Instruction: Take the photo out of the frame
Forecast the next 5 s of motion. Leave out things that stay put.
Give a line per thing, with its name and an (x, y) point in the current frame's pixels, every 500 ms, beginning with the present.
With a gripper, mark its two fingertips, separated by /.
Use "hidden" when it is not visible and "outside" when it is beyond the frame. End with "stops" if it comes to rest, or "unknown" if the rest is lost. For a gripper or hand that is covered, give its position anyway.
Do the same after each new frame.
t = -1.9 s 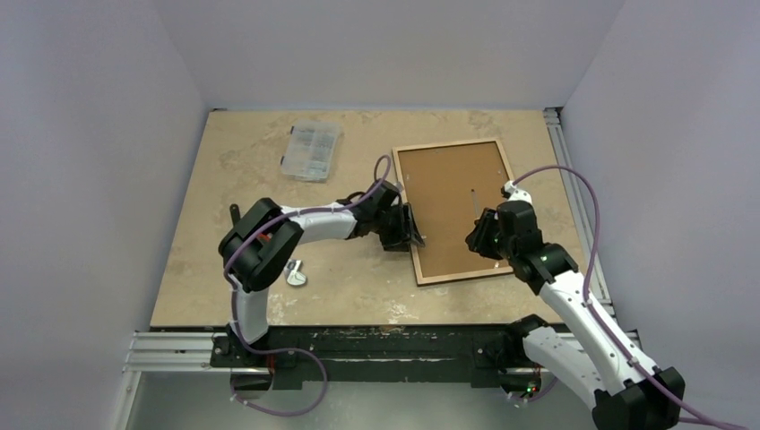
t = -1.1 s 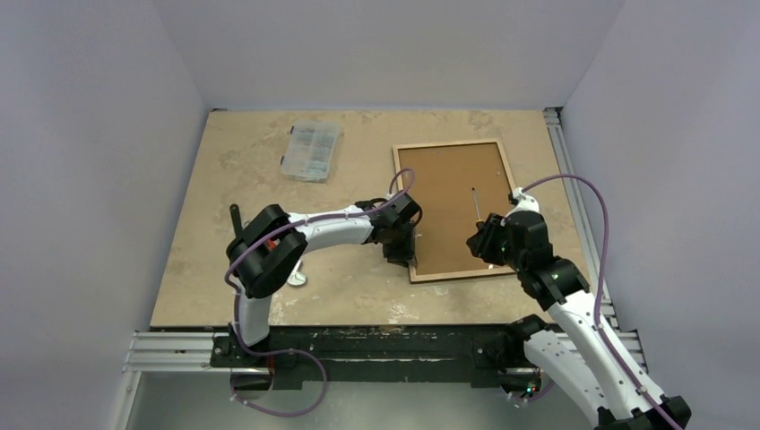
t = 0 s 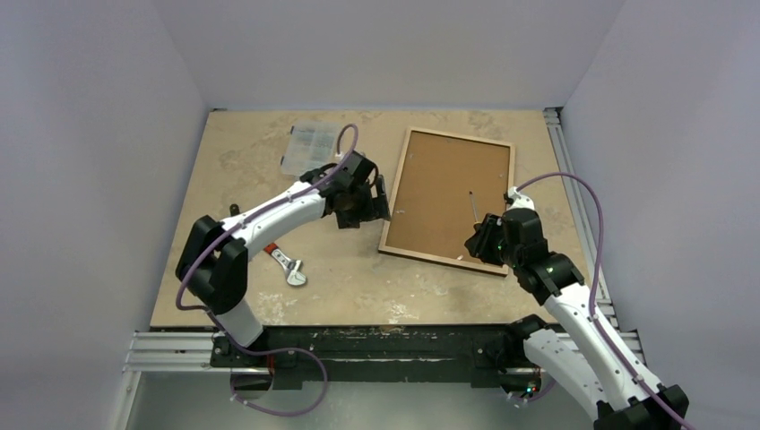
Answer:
picture frame: (452, 197) (452, 197) (453, 197) (456, 196) (455, 193) (455, 191) (456, 192) (456, 192) (457, 192) (465, 203) (481, 223)
brown backing board: (452, 197) (452, 197) (453, 197) (456, 196) (455, 193) (455, 191) (456, 192) (456, 192) (457, 192) (465, 203) (481, 223)
yellow and black screwdriver: (477, 223) (477, 223) (477, 222) (477, 221) (468, 226) (457, 233) (455, 240) (453, 247) (451, 254) (446, 259) (436, 267)
robot's left gripper: (363, 226)/(389, 219) (406, 261)/(421, 238) (431, 263)/(438, 249) (433, 259)/(438, 249) (426, 249)/(430, 244) (395, 231)/(400, 228) (390, 228)/(394, 228) (381, 243)/(400, 234) (396, 241)/(408, 227) (404, 235)/(405, 234) (404, 231)/(406, 230)
robot's right gripper: (468, 243)/(475, 245) (468, 242)/(474, 244) (468, 242)/(475, 243) (468, 241)/(475, 243) (467, 242)/(474, 244) (450, 252)/(456, 253) (428, 282)/(434, 281) (442, 272)/(449, 272) (446, 274)/(452, 274) (445, 274)/(452, 275) (434, 288)/(441, 288)

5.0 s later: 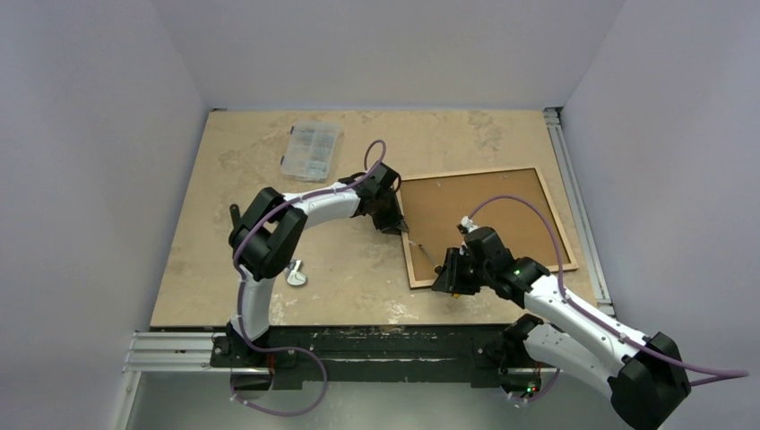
yellow and black screwdriver: (436, 267) (433, 268) (430, 270) (434, 263) (443, 256) (443, 262) (416, 259) (356, 247) (296, 235) (286, 234) (286, 237)
robot's left gripper: (404, 231)/(406, 230) (404, 231)/(406, 230) (405, 232)/(407, 231) (405, 232)/(407, 231) (404, 231)/(411, 228) (392, 191)/(403, 186) (340, 177)/(356, 175) (299, 175)/(318, 174) (247, 172)/(269, 167) (243, 173)/(264, 168) (247, 174)/(271, 168)
robot's right gripper: (434, 288)/(440, 288) (427, 293)/(433, 293) (425, 291)/(432, 291) (428, 285)/(435, 285) (437, 275)/(443, 275) (438, 283)/(445, 284) (403, 276)/(409, 275) (330, 271)/(336, 268) (297, 252)/(303, 248) (289, 247)/(298, 241) (286, 247)/(298, 239)

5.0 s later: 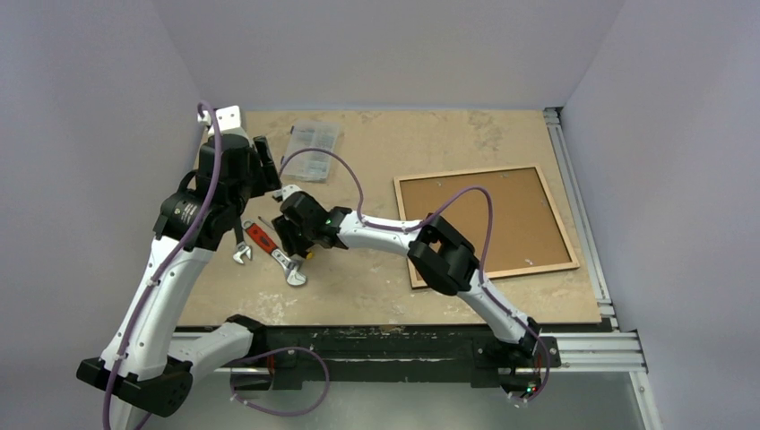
picture frame: (480, 223) (480, 223) (480, 223) (480, 223) (480, 223) (480, 223) (480, 223) (480, 222) (476, 224) (469, 227) (464, 229)
brown backing board: (480, 223) (480, 223) (480, 223) (480, 223) (480, 223) (480, 223) (480, 223) (480, 222) (476, 224) (469, 227) (464, 229)
robot's left gripper: (248, 174)/(273, 168) (247, 174)/(275, 167) (295, 182)/(315, 174) (368, 211)/(385, 208) (404, 209)/(420, 211) (403, 218)/(417, 222) (402, 220)/(415, 224) (406, 224)/(418, 229) (417, 247)/(434, 264) (440, 273)/(449, 303) (442, 274)/(449, 303)
robot's right gripper: (286, 247)/(299, 239) (312, 246)/(335, 232) (401, 265)/(428, 259) (450, 251)/(476, 261) (482, 257)/(502, 274) (503, 265)/(512, 279) (503, 270)/(508, 279) (500, 268)/(505, 277) (500, 270)/(500, 271) (493, 279)/(494, 281) (493, 279)/(494, 281)

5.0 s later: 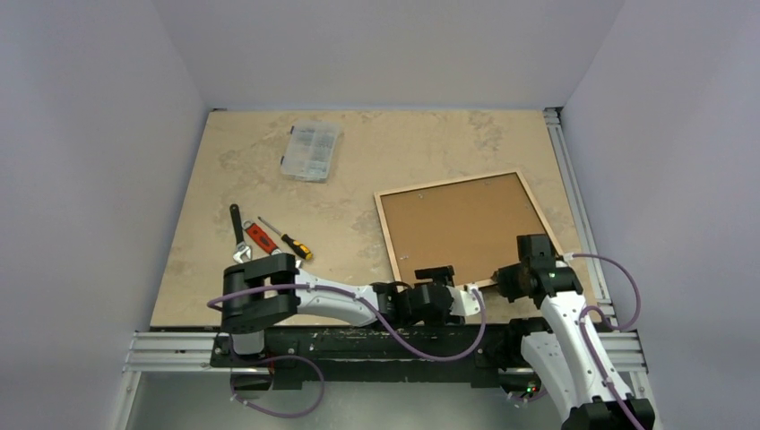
picture frame: (464, 229) (463, 230) (462, 230) (458, 225) (452, 218) (451, 213) (452, 208) (440, 187) (435, 186) (448, 203) (464, 223)
photo of building and sky: hidden hidden hidden hidden hidden hidden (452, 209) (440, 189) (435, 186) (448, 203) (464, 223)
brown backing board: (464, 229) (463, 230) (462, 230) (458, 225) (452, 217) hidden hidden hidden hidden hidden hidden
robot's left gripper: (440, 274)/(447, 302) (441, 265)/(446, 289) (435, 261)/(439, 277) (435, 262)/(436, 267) (429, 248)/(430, 254) (428, 231)/(430, 237) (423, 199)/(425, 205) (411, 172)/(414, 176) (392, 154)/(395, 155) (397, 179)/(400, 180) (410, 207)/(413, 207)
robot's right gripper: (493, 280)/(493, 281) (492, 279)/(492, 280) (491, 277)/(492, 279) (494, 254)/(501, 267) (526, 210)/(552, 226) (539, 217)/(566, 231) (549, 222)/(576, 237) (549, 224)/(576, 239) (542, 225)/(568, 239) (531, 230)/(556, 243) (520, 234)/(544, 246)

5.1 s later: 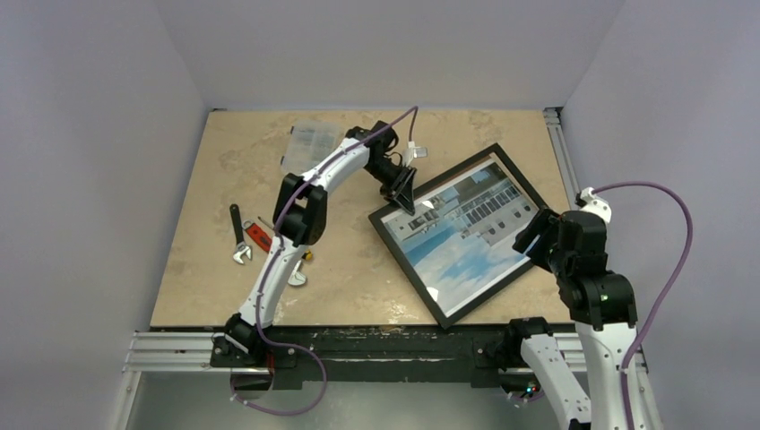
picture frame: (469, 228) (476, 233) (485, 237) (485, 240) (486, 241) (486, 241) (486, 241) (486, 244) (487, 250) (488, 256) (489, 264)
photo of building and sky: (469, 228) (476, 233) (485, 237) (485, 240) (486, 241) (486, 241) (486, 241) (486, 244) (487, 250) (488, 256) (489, 265)
robot's left gripper: (412, 213)/(415, 213) (419, 218)/(422, 218) (429, 221)/(432, 221) (421, 213)/(437, 217) (388, 159)/(412, 162) (379, 153)/(404, 153) (364, 177)/(389, 180) stops
robot's right gripper: (519, 234)/(542, 247) (514, 235)/(537, 247) (513, 236)/(535, 248) (510, 236)/(532, 249) (489, 239)/(512, 249) (443, 269)/(468, 270) (423, 289)/(443, 281) (424, 288)/(433, 284) (422, 287)/(427, 285) (412, 287)/(418, 286) (407, 280)/(412, 280)

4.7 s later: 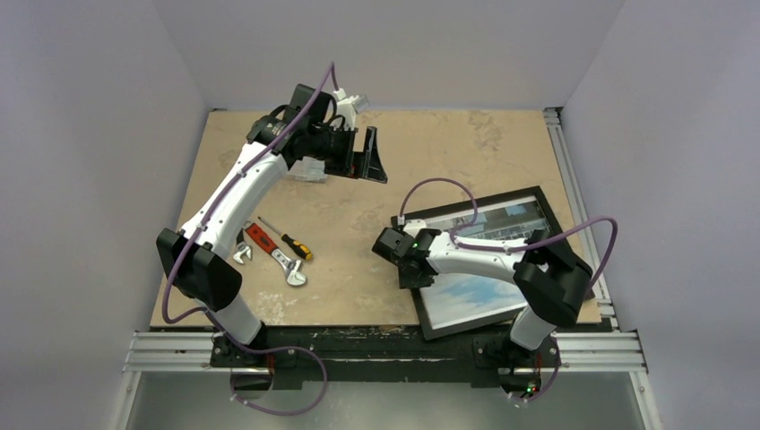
picture frame: (488, 258) (489, 268) (489, 267) (490, 262) (490, 255) (487, 229) (487, 200) (481, 167) (481, 160) stops
robot's left gripper: (361, 175)/(386, 178) (362, 174)/(386, 177) (362, 173)/(386, 176) (359, 172)/(383, 174) (359, 173)/(383, 174) (344, 167)/(367, 161) (344, 164)/(366, 157) (343, 162)/(364, 156) (340, 161)/(361, 154) (341, 161)/(362, 154) (358, 171)/(375, 161)
robot's right gripper: (410, 286)/(416, 285) (406, 277)/(411, 278) (406, 273)/(412, 273) (409, 266)/(415, 266) (412, 261)/(417, 261) (409, 236)/(414, 236) (409, 204)/(414, 202) (406, 172)/(410, 171) (406, 164)/(411, 163) (398, 158)/(419, 154) (427, 226)/(452, 225)

